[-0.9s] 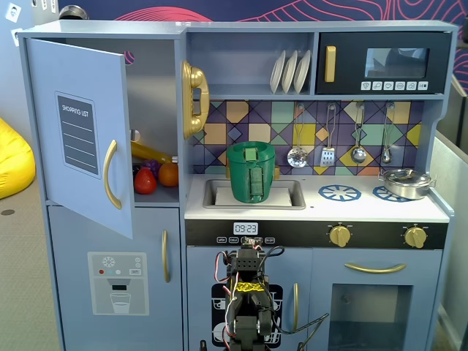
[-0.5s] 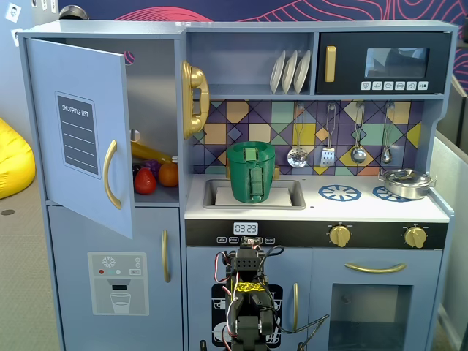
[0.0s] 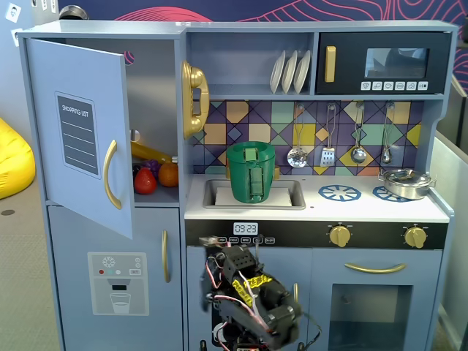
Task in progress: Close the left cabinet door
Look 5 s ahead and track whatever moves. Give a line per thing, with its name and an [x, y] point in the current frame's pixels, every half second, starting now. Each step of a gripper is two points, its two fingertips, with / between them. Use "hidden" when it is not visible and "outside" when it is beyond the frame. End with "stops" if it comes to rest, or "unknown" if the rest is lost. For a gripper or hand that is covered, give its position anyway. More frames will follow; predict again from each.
blue cabinet door with shopping list: [82, 133] [82, 133] [82, 133] [82, 133] [82, 133] [90, 130] [97, 127] [103, 124] [106, 122] stops
gripper: [225, 319]/[224, 319] [156, 289]/[156, 289] [123, 266]/[123, 266] [95, 246]/[95, 246] [83, 232]/[82, 232] [99, 220]/[99, 220] [121, 204]/[121, 204] [147, 196]/[147, 196] [171, 188]/[171, 188] [179, 212]/[179, 212] [235, 269]/[235, 269]

